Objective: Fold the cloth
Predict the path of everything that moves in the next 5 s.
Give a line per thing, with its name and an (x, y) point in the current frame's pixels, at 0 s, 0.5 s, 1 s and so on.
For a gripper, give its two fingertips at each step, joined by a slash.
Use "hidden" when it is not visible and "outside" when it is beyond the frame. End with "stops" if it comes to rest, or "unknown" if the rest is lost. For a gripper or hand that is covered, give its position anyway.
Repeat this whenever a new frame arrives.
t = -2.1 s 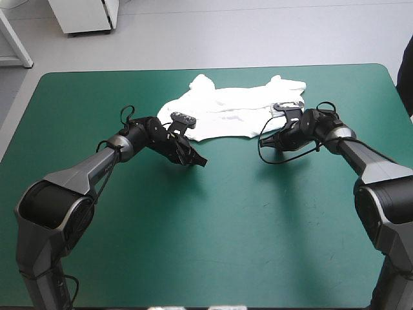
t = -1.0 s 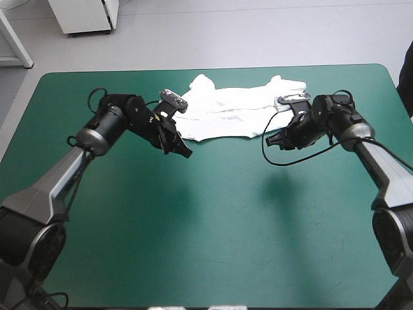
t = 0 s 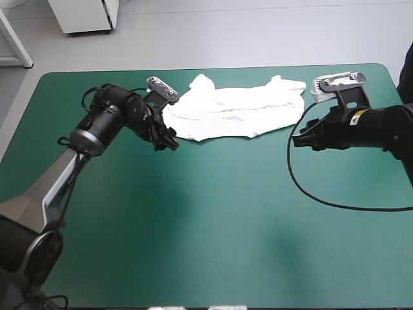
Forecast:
white T-shirt: (232, 110) (232, 110) (232, 110) (232, 110) (232, 110) (232, 110) (232, 110) (232, 110) (235, 107) (240, 101) (216, 74)
left gripper: (168, 147)/(156, 146) (164, 126)/(152, 121) (168, 126)/(158, 123) (165, 124)/(162, 122) (165, 124)/(162, 122) (165, 124)/(162, 122) (165, 124)/(162, 122) (165, 124)/(162, 122) (159, 110)/(156, 107) (148, 87)/(146, 83) (106, 33)/(103, 27)
right gripper: (313, 150)/(329, 147) (305, 151)/(321, 147) (293, 146)/(309, 142) (297, 125)/(313, 124) (293, 123)/(309, 123) (289, 120)/(306, 122) (289, 117)/(299, 118) (290, 116)/(295, 116) (292, 98)/(296, 97) (296, 67)/(299, 65) (312, 20)/(314, 14)

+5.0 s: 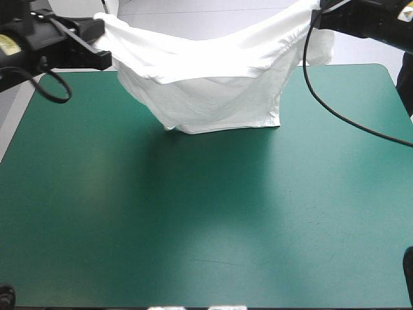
white T-shirt: (216, 73) (207, 98) (213, 158) (229, 173) (220, 172) (219, 178) stops
left gripper: (105, 31)/(102, 25) (9, 15)/(6, 7) (33, 39)/(30, 31) (130, 65)/(129, 60) (159, 89)/(156, 84) (153, 112)/(148, 107) (135, 137)/(127, 129) (131, 207)/(120, 199) (135, 243)/(117, 236) (143, 249)/(123, 239) (142, 247)/(132, 242)
right gripper: (313, 19)/(315, 13) outside outside (305, 42)/(308, 37) (286, 79)/(291, 76) (287, 98)/(296, 95) (295, 112)/(307, 106) (295, 169)/(309, 162) (303, 200)/(318, 193) (306, 206)/(321, 198) (308, 233)/(325, 226)

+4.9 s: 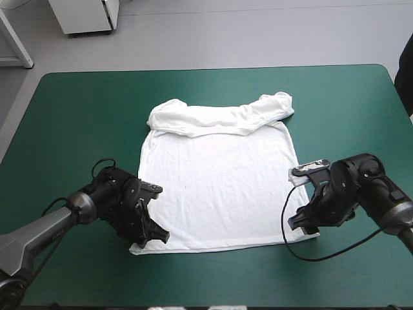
white T-shirt: (219, 177) (219, 177) (219, 176) (218, 152) (208, 122) (196, 112) (215, 69) (216, 26) (222, 59) (224, 93) (222, 121)
left gripper: (142, 247)/(131, 242) (141, 247)/(137, 243) (141, 245)/(137, 242) (140, 183)/(137, 179) (101, 76)/(100, 69) outside outside outside (150, 28)/(148, 23) (152, 87)/(150, 83) (137, 170)/(133, 167)
right gripper: (308, 233)/(325, 226) (302, 234)/(319, 227) (304, 233)/(313, 229) (297, 169)/(302, 165) (315, 58)/(317, 51) outside outside outside (302, 24)/(305, 20) (302, 97)/(306, 95) (304, 160)/(308, 158)

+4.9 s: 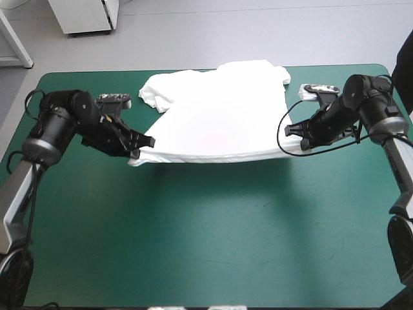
white T-shirt: (223, 114) (218, 152) (220, 177) (221, 186) (221, 187) (221, 187) (221, 187) (222, 187) (222, 187) (222, 187) (218, 184)
left gripper: (137, 158)/(134, 155) (135, 220)/(131, 217) (131, 257)/(127, 254) (135, 265)/(121, 260) (145, 230)/(128, 224) (157, 183)/(139, 178) (161, 164)/(146, 159) (160, 163)/(152, 159) (159, 162)/(155, 160) (157, 162)/(153, 159) (146, 150)/(142, 147)
right gripper: (303, 149)/(307, 147) (309, 206)/(314, 203) (319, 245)/(323, 242) (313, 252)/(329, 249) (304, 211)/(323, 207) (294, 158)/(313, 154) (293, 137)/(312, 134) (287, 147)/(305, 146) (283, 151)/(293, 150) (280, 154)/(284, 152) (284, 138)/(289, 136)

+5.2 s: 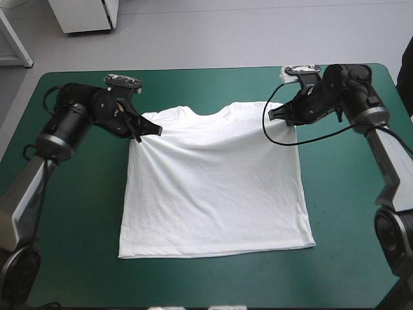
white T-shirt: (215, 181) (209, 150) (211, 118) (218, 89) (222, 106) (222, 147) (220, 177) (221, 180) stops
left gripper: (139, 141)/(135, 138) (125, 100)/(123, 95) (130, 59)/(129, 54) (145, 38)/(143, 34) (147, 94)/(144, 90) (143, 169)/(139, 166) (142, 218)/(138, 215) (131, 199)/(120, 195) (126, 181)/(110, 175) (135, 176)/(119, 171) (143, 170)/(127, 166)
right gripper: (288, 125)/(293, 123) (295, 84)/(298, 81) (294, 52)/(297, 48) (293, 36)/(297, 32) (296, 88)/(300, 86) (297, 164)/(302, 162) (300, 219)/(305, 217) (304, 204)/(315, 200) (307, 187)/(322, 182) (308, 179)/(323, 174) (308, 173)/(323, 168)

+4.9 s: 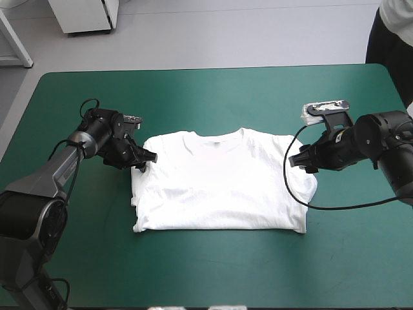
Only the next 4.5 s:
left gripper: (143, 171)/(127, 167) (143, 164)/(134, 161) (149, 161)/(145, 158) (171, 169)/(167, 166) (173, 168)/(166, 165) (169, 156)/(156, 151) (163, 153)/(149, 149) (161, 153)/(147, 149) (159, 154)/(145, 149) (157, 154)/(143, 149)
right gripper: (308, 172)/(323, 168) (309, 174)/(324, 169) (310, 175)/(326, 170) (313, 175)/(328, 170) (313, 174)/(329, 171) (306, 176)/(324, 173) (302, 182)/(321, 181) (305, 180)/(317, 180) (292, 180)/(297, 178) (272, 180)/(282, 177)

